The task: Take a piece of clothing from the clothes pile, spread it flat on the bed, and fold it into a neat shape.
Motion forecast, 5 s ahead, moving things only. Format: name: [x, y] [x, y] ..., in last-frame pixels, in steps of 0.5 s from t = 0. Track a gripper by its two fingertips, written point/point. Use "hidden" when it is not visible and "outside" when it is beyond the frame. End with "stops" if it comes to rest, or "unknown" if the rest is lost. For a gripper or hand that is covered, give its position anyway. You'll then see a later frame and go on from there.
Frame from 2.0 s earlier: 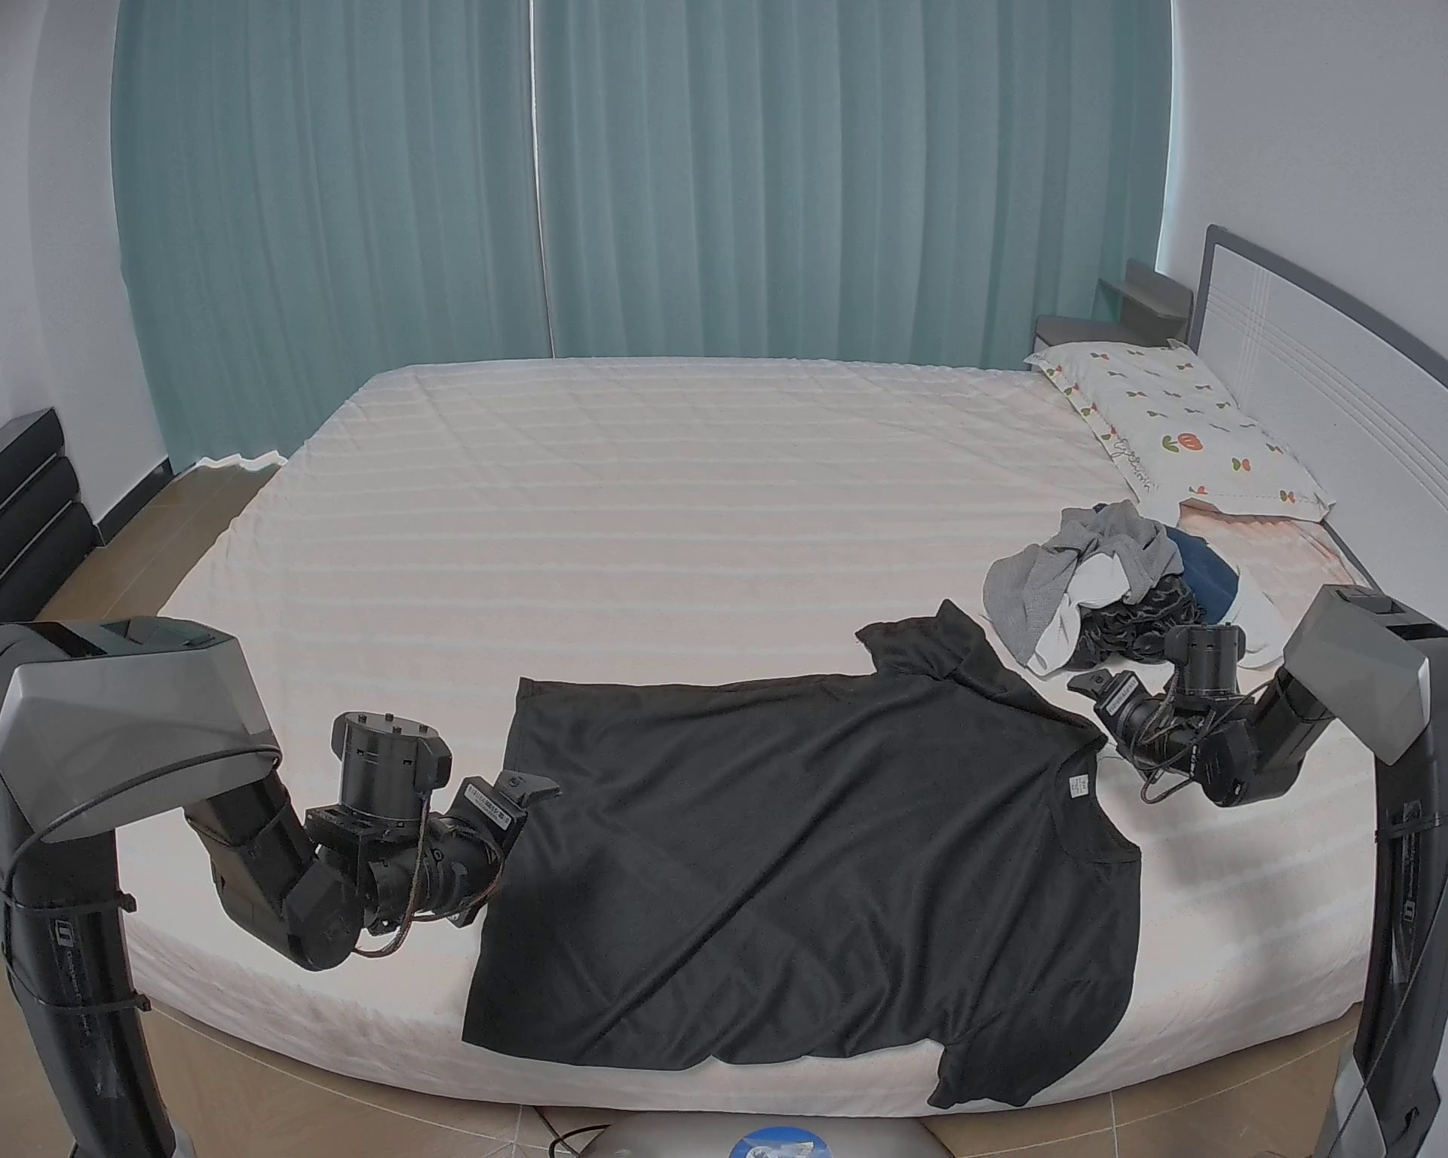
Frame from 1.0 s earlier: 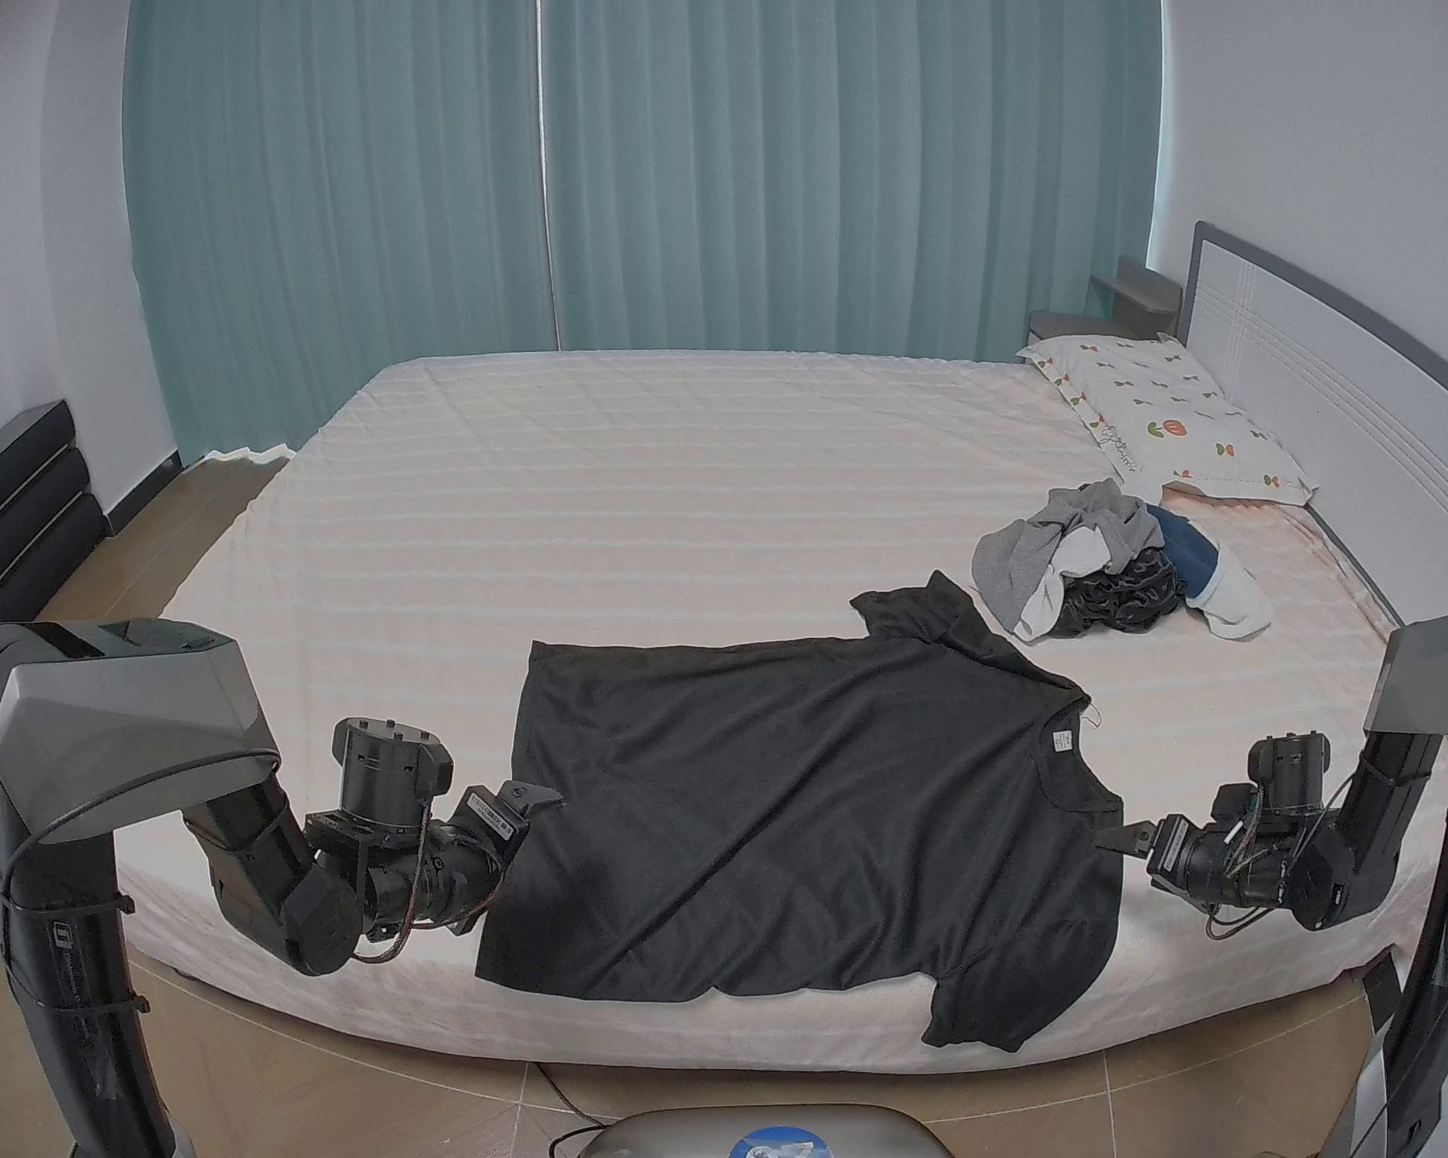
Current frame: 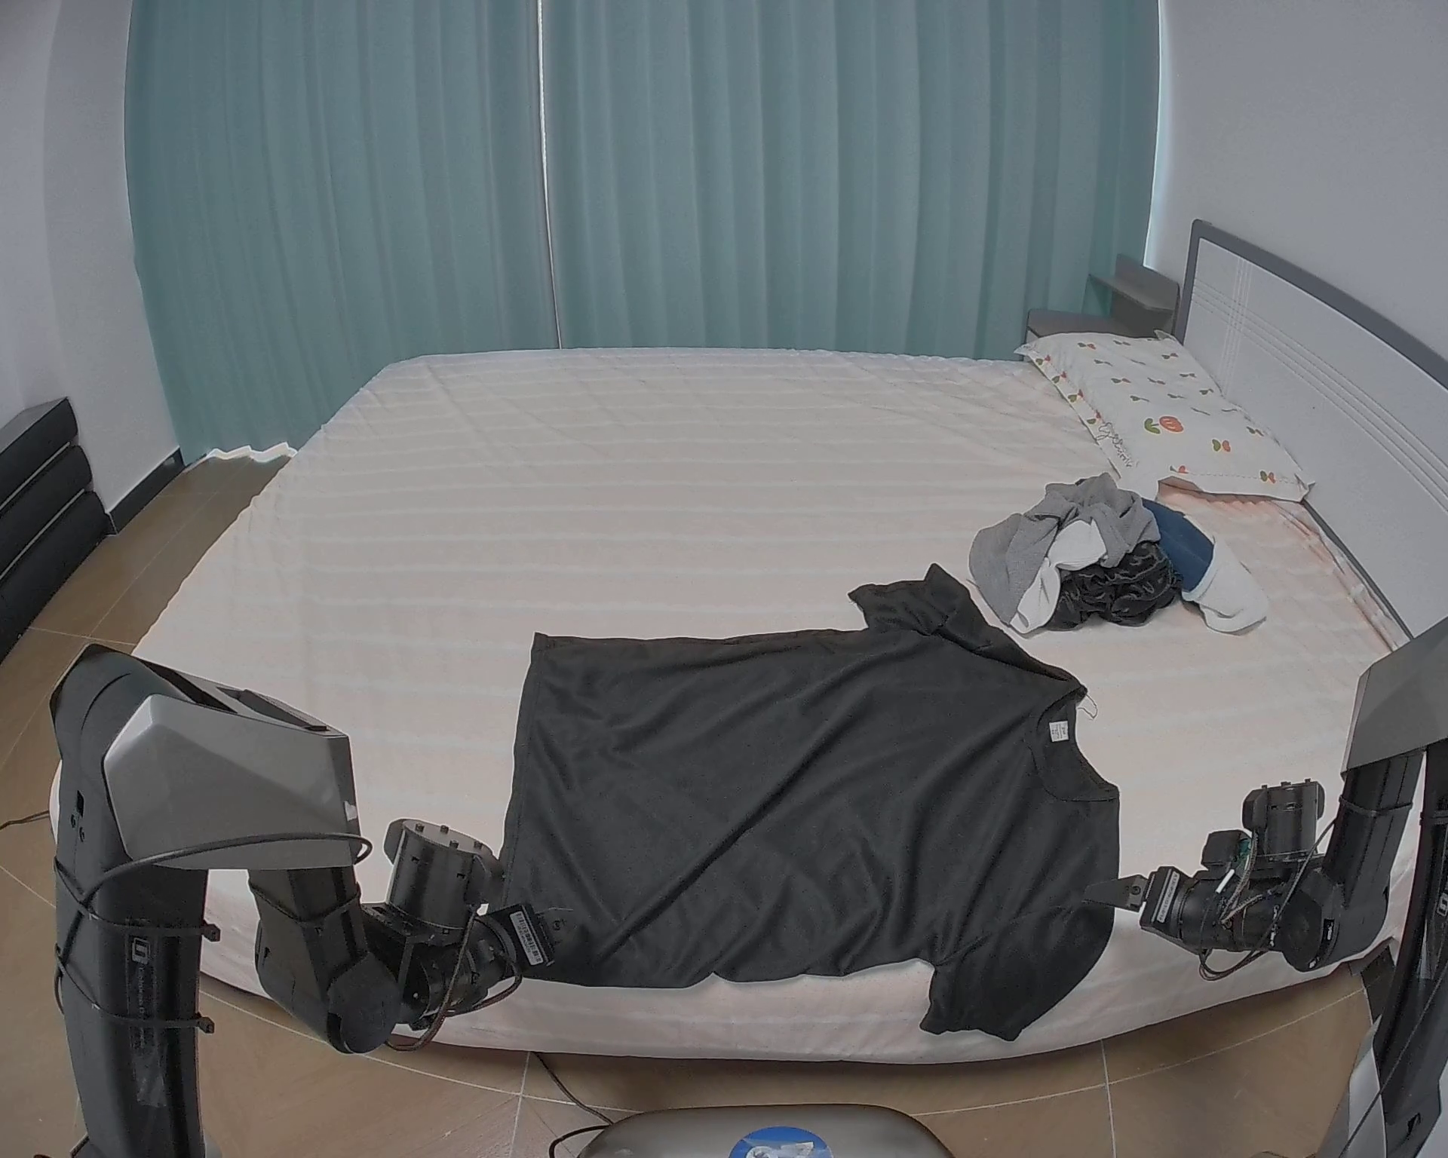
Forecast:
black T-shirt: [814, 805] [814, 805] [814, 803] [812, 801] [814, 803] [808, 810] [808, 812] [805, 816] [804, 843] [806, 888] [808, 900]
robot's left gripper: [477, 946]/[568, 915] [511, 936]/[517, 934] [469, 910]/[474, 908] [452, 894]/[456, 892] [439, 899]/[444, 897] [426, 937]/[431, 935] [408, 947]/[473, 929] [401, 908]/[482, 864] [403, 869]/[474, 811] [408, 867]/[477, 807] [429, 799]/[493, 733]
robot's right gripper: [1091, 887]/[1147, 917] [1085, 884]/[1141, 913] [1067, 889]/[1125, 911] [1084, 921]/[1101, 924] [1114, 933]/[1118, 933] [1124, 941]/[1128, 940] [1108, 942]/[1128, 940] [1107, 857]/[1156, 888] [1117, 804]/[1151, 854] [1108, 818]/[1143, 869] [1106, 822]/[1141, 872]

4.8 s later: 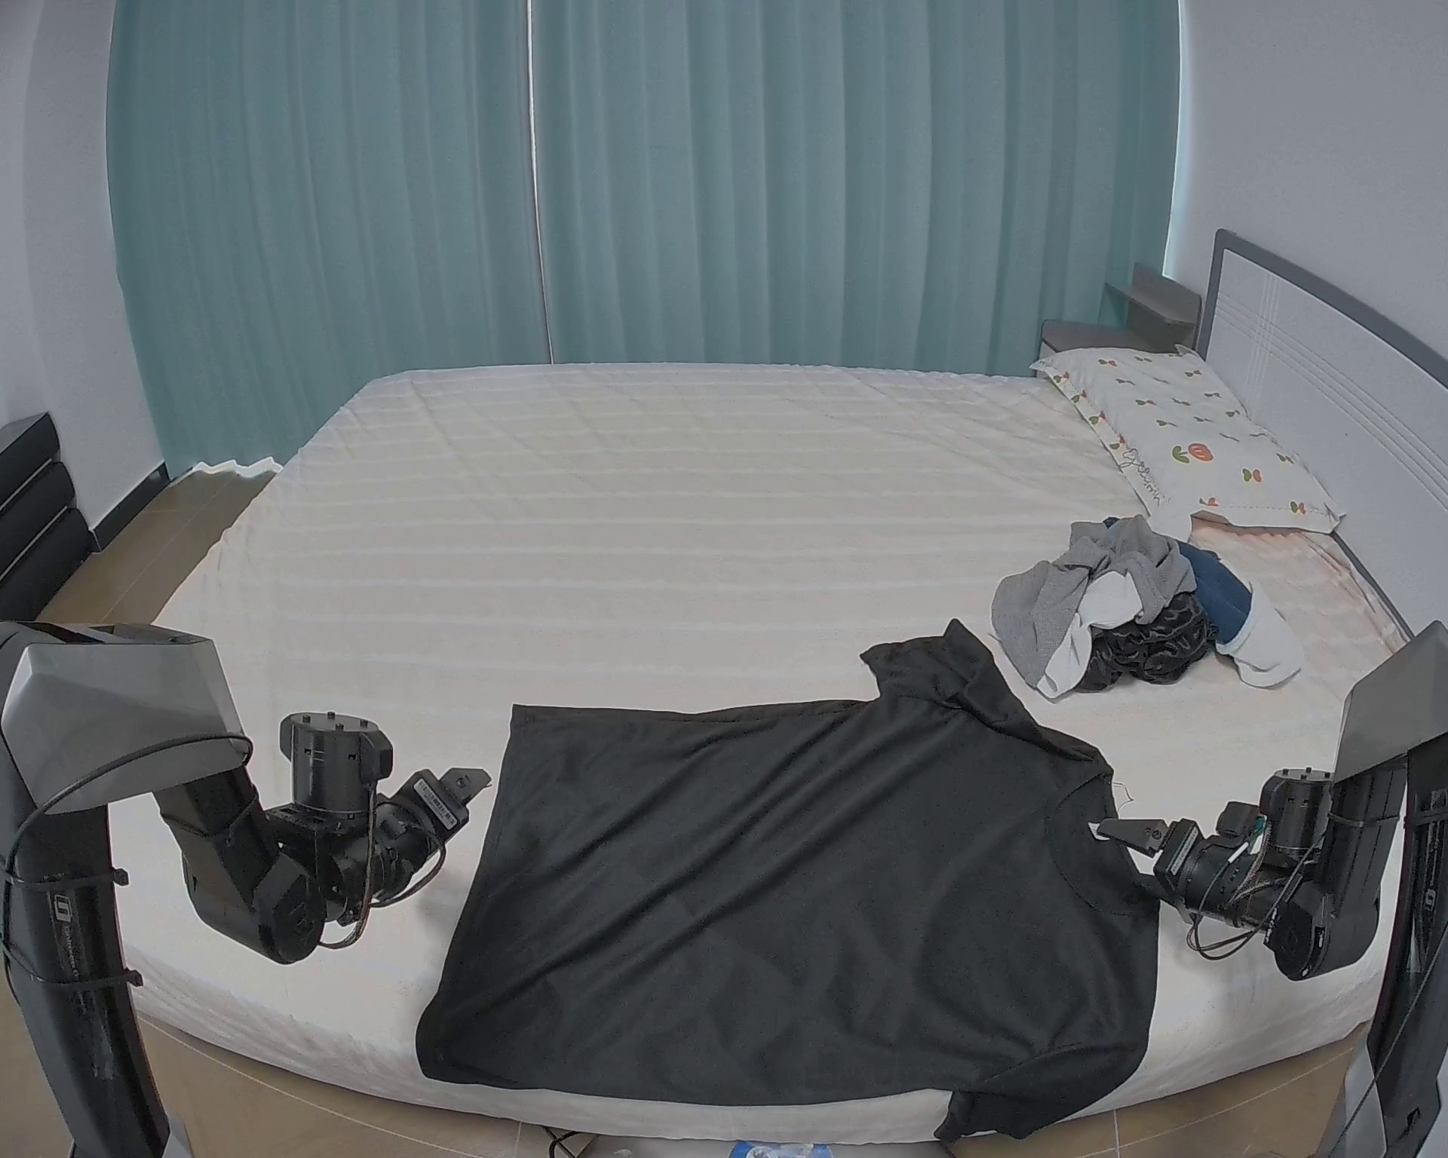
robot's left gripper: [418, 842]/[484, 778] [458, 737]/[521, 670] [504, 720]/[561, 658] [508, 737]/[564, 677] [527, 731]/[546, 711] [503, 703]/[506, 699] [476, 705]/[478, 701] [466, 721]/[483, 701] [466, 743]/[508, 671] [470, 731]/[509, 656] [470, 727]/[509, 652]
robot's right gripper: [1107, 821]/[1142, 871] [1104, 824]/[1140, 873] [1102, 826]/[1138, 875] [1101, 827]/[1137, 877] [1101, 827]/[1138, 876] [1101, 827]/[1137, 876] [1101, 827]/[1137, 876] [1098, 812]/[1136, 863] [1052, 748]/[1100, 795] [978, 692]/[1048, 720] [953, 712]/[1008, 728]

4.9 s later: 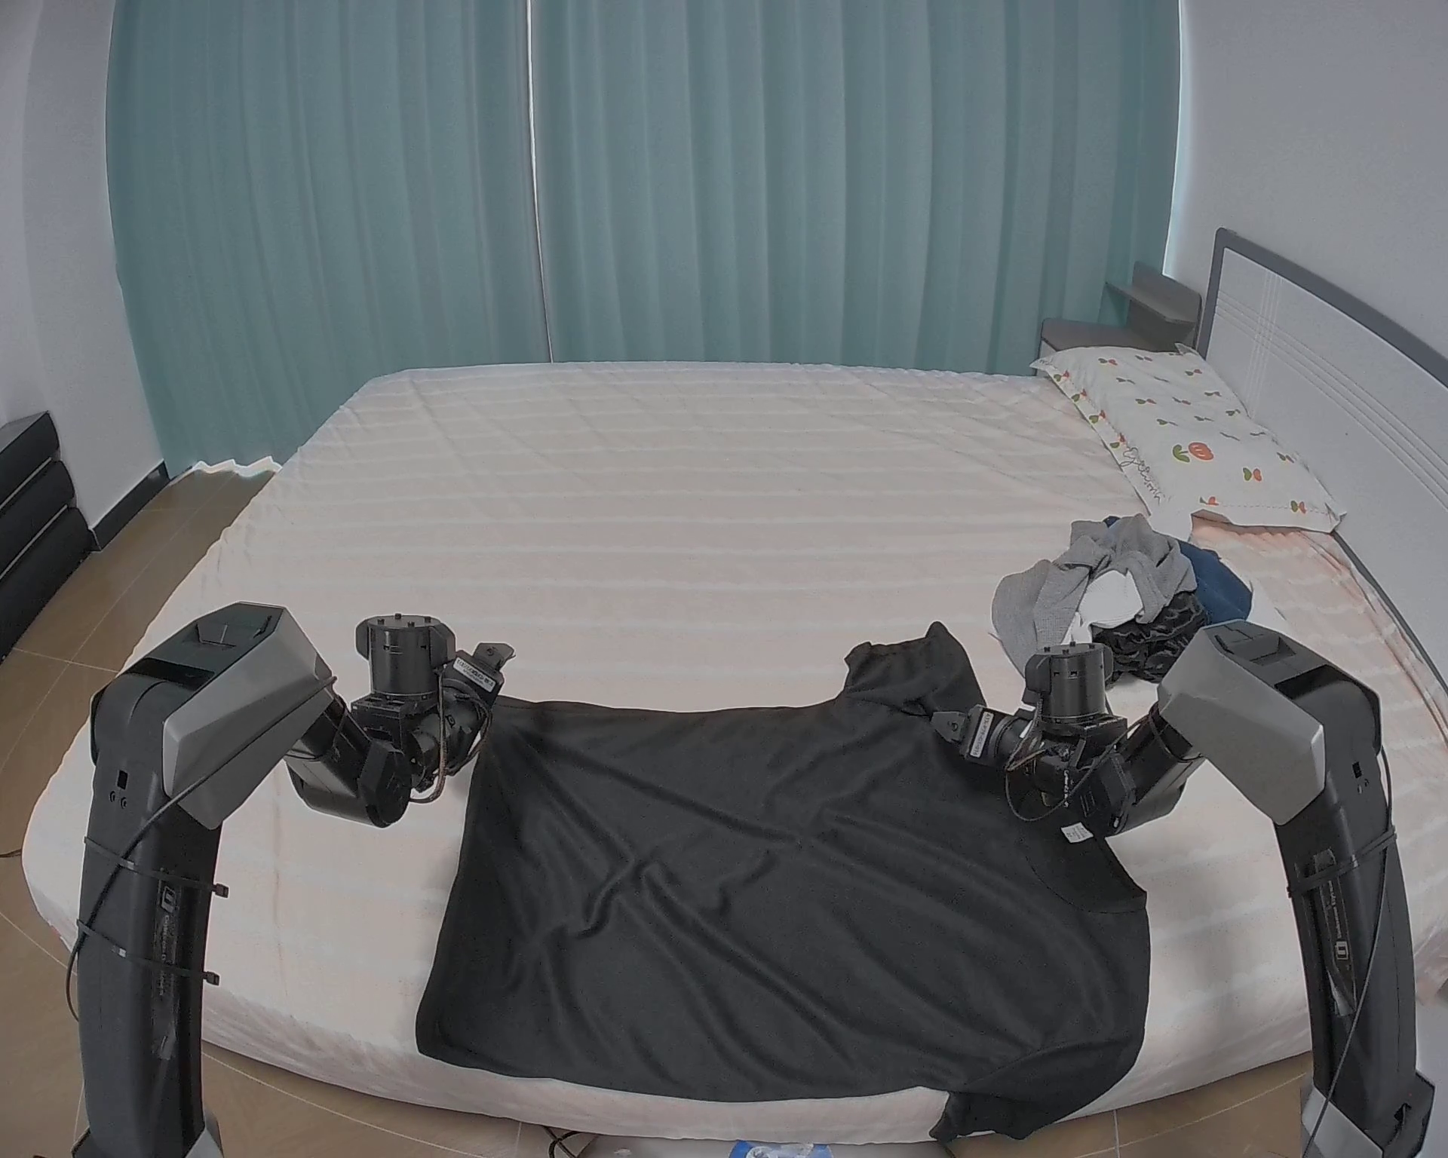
robot's left gripper: [470, 728]/[508, 652] [470, 725]/[509, 650] [470, 727]/[511, 653] [471, 727]/[512, 654] [469, 709]/[509, 636] [474, 716]/[517, 649] [488, 683]/[490, 680] stops
robot's right gripper: [943, 711]/[1015, 733] [1012, 675]/[1016, 676] [1030, 632]/[1033, 634] [995, 633]/[1058, 659] [1010, 657]/[1073, 693] [1012, 674]/[1073, 713] [1009, 661]/[1069, 703] [989, 661]/[1050, 703] [997, 674]/[1042, 705] [1045, 653]/[1047, 656] [1049, 652]/[1053, 656]

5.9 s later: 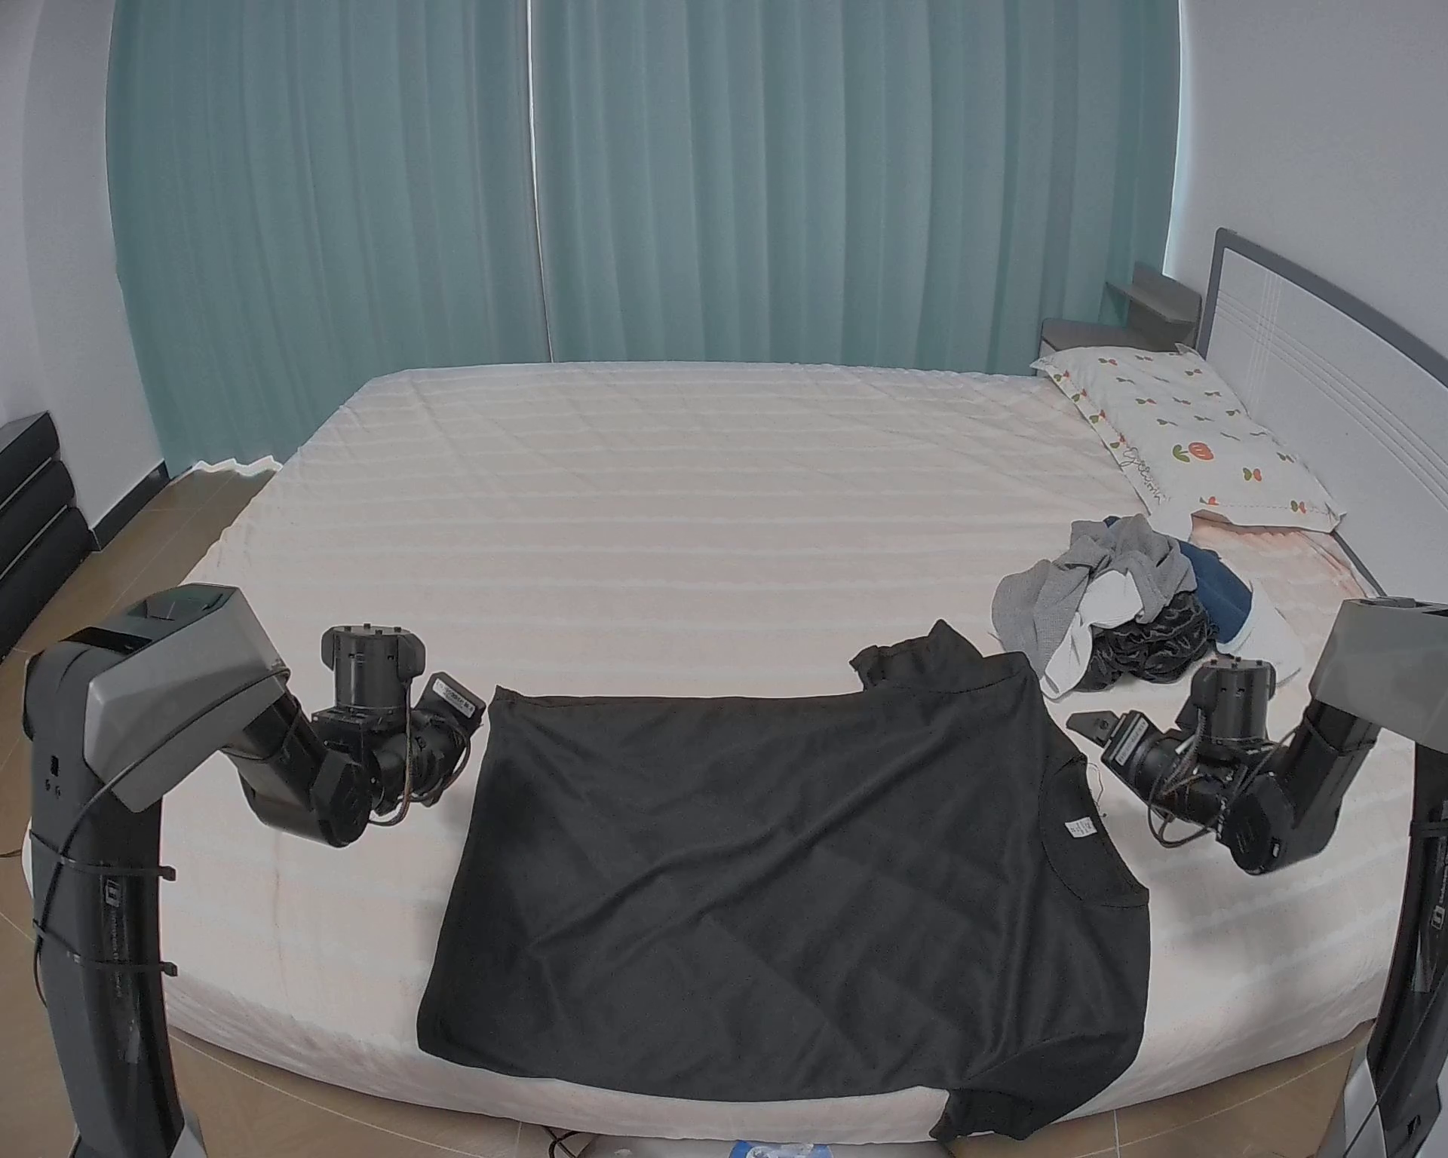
black T-shirt: [796, 887] [796, 874] [791, 820] [790, 798] stops
robot's left gripper: [475, 724]/[478, 719] [488, 834]/[491, 830] [489, 871]/[492, 867] [468, 889]/[489, 865] [438, 922]/[509, 869] [449, 918]/[528, 879] [449, 915]/[526, 886] [457, 914]/[539, 896] [473, 927]/[500, 921] [475, 929]/[480, 928] [477, 920]/[482, 918]
robot's right gripper: [1076, 717]/[1131, 770] [1097, 803]/[1137, 861] [1092, 852]/[1130, 910] [1090, 857]/[1129, 915] [1089, 860]/[1128, 917] [1088, 860]/[1127, 917] [1087, 864]/[1127, 919] [1087, 865]/[1127, 921] [1085, 867]/[1125, 922] [1087, 870]/[1129, 923] [1077, 856]/[1123, 900]

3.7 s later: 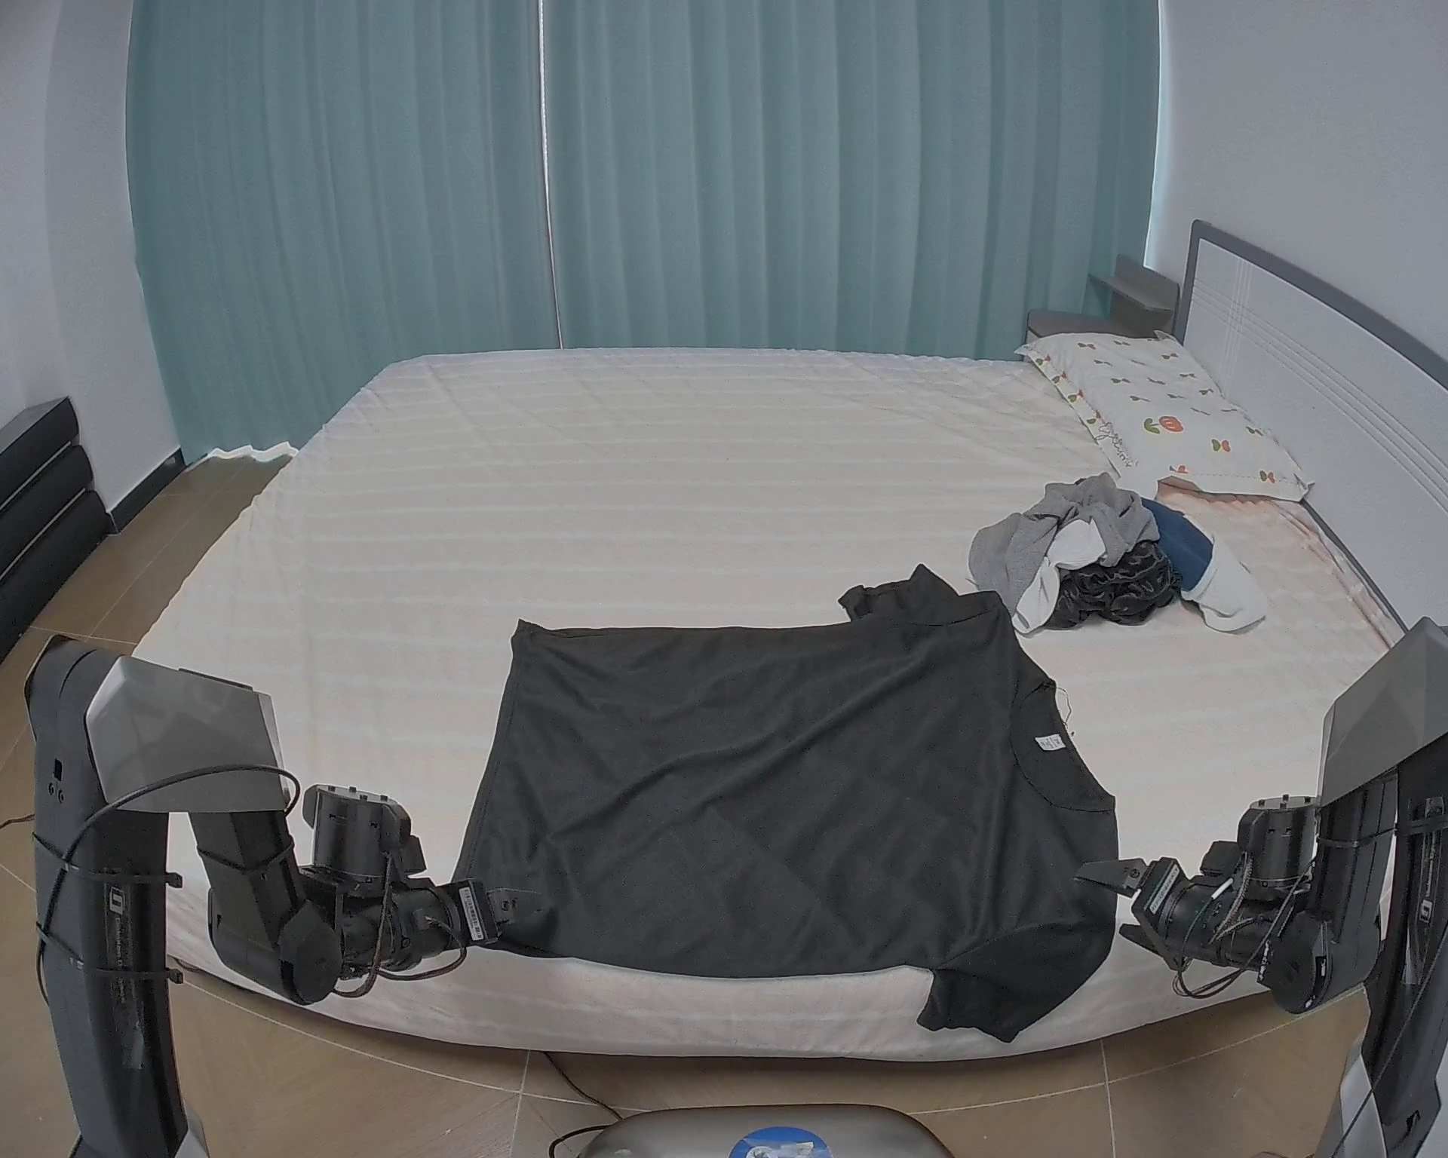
robot's left gripper: [457, 917]/[539, 899] [479, 931]/[484, 931] [477, 923]/[481, 921] stops
robot's right gripper: [1085, 866]/[1126, 922] [1085, 867]/[1126, 923] [1087, 872]/[1132, 921] [1089, 865]/[1108, 880] [1097, 829]/[1100, 831] [1082, 843]/[1138, 877] [1100, 843]/[1105, 846] [1115, 789]/[1118, 791] [1104, 742]/[1137, 773] [1089, 826]/[1135, 857] [1079, 909]/[1126, 920]

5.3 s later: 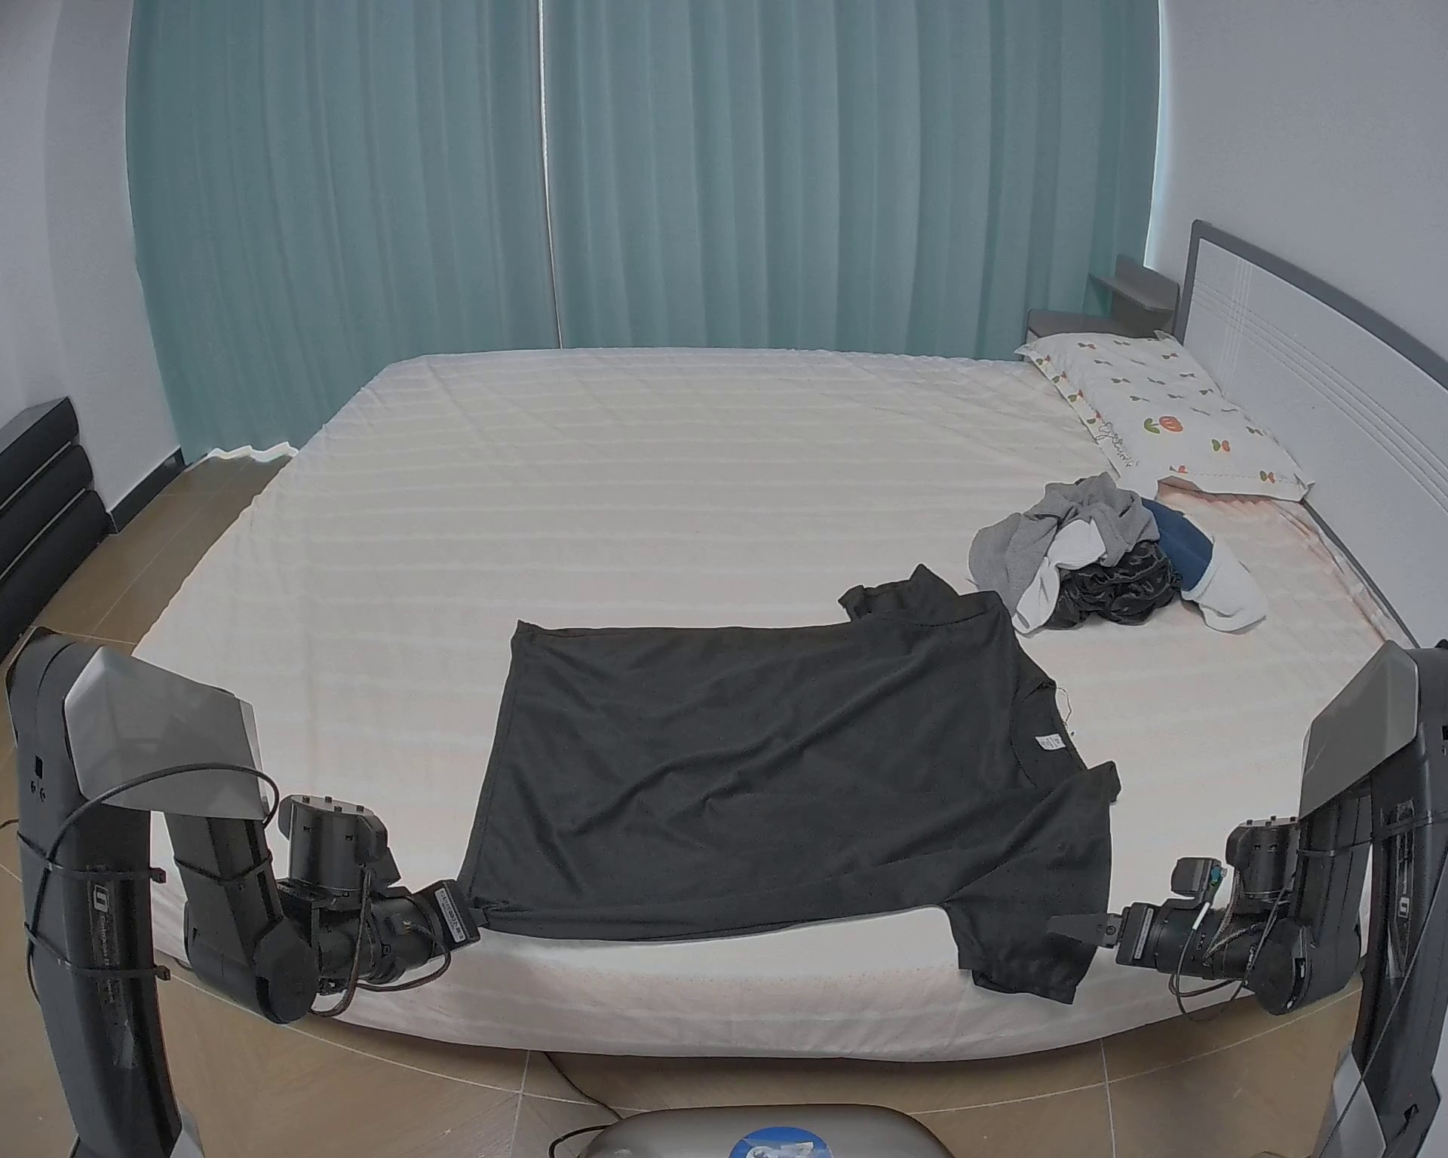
black T-shirt: [799, 778] [800, 778] [802, 779] [802, 788] [800, 797] [799, 813] [796, 835] [794, 846] [799, 827] [801, 794] [799, 769]
robot's left gripper: [478, 917]/[482, 915] [477, 916]/[482, 914] [477, 914]/[481, 912] [459, 912]/[463, 910] [439, 940]/[444, 940] [433, 964]/[438, 964] [414, 1005]/[419, 1007] [412, 1025]/[417, 1027] [427, 932]/[432, 932] [434, 865]/[437, 862] [411, 792]/[414, 788]
robot's right gripper: [1057, 915]/[1108, 926] [1060, 905]/[1104, 915] [1100, 923]/[1102, 923] [1122, 943]/[1124, 943] [1127, 951]/[1129, 950] [1125, 985]/[1127, 984] [1128, 1012]/[1131, 1011] [1134, 1026]/[1136, 1025] [1145, 956]/[1148, 955] [1151, 812]/[1154, 813] [1166, 787]/[1168, 788]

